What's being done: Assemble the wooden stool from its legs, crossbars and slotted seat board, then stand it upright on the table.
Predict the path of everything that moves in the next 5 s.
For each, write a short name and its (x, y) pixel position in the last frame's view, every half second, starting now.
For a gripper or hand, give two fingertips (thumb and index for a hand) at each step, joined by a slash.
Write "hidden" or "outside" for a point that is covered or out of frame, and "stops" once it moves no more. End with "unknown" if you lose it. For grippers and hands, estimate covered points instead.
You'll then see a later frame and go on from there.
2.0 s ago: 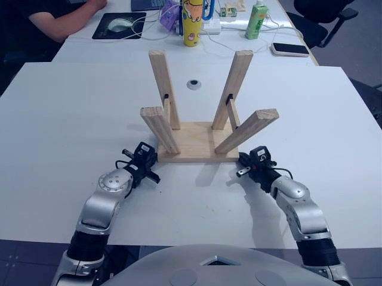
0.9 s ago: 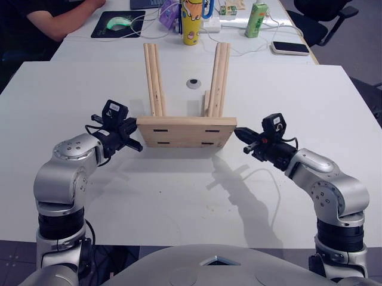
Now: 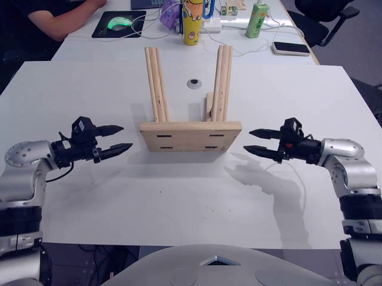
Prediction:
wooden stool: (190, 110) (189, 110) (191, 108) (195, 108) (199, 109) (203, 111) (212, 112) (221, 114) (218, 111) (214, 95) (198, 63)
left gripper: (124, 128)/(133, 144) (139, 126)/(147, 144) (144, 121)/(149, 134) (140, 115)/(142, 121) (133, 111)/(131, 108) (127, 107)/(120, 96) (119, 130)/(109, 121) (125, 167)/(116, 168) (181, 179)/(184, 199) (191, 152)/(198, 171) (169, 112)/(181, 124)
right gripper: (243, 147)/(248, 132) (231, 145)/(238, 129) (228, 135)/(238, 123) (238, 124)/(246, 119) (248, 111)/(253, 119) (258, 98)/(260, 119) (279, 101)/(272, 122) (295, 127)/(282, 141) (263, 178)/(267, 189) (238, 153)/(240, 154) (226, 121)/(228, 122)

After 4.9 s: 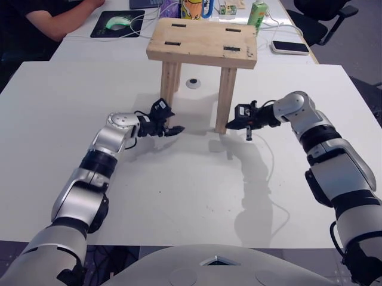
wooden stool: (200, 64) (192, 55) (188, 52) stops
left gripper: (174, 114)/(185, 128) (149, 101)/(165, 109) (126, 98)/(146, 100) (131, 92)/(144, 93) (142, 90)/(150, 90) (155, 94)/(158, 93) (155, 89)/(158, 89) (156, 85)/(158, 85) (158, 83)/(160, 83) stops
right gripper: (226, 126)/(227, 127) (229, 101)/(231, 101) (247, 103)/(249, 102) (255, 102)/(257, 102) (255, 98)/(258, 97) (254, 94)/(256, 94) (249, 94)/(251, 93) (244, 93)/(247, 93) (242, 93)/(245, 92) stops
human hand: (99, 1)/(104, 1) (100, 1)/(106, 1) (100, 1)/(105, 1) (100, 1)/(105, 1) (101, 1)/(106, 1) (103, 1)/(107, 2) (104, 1)/(109, 2) (106, 2)/(110, 1) (111, 2)/(117, 1) (116, 10)/(123, 12) (118, 16)/(125, 20)

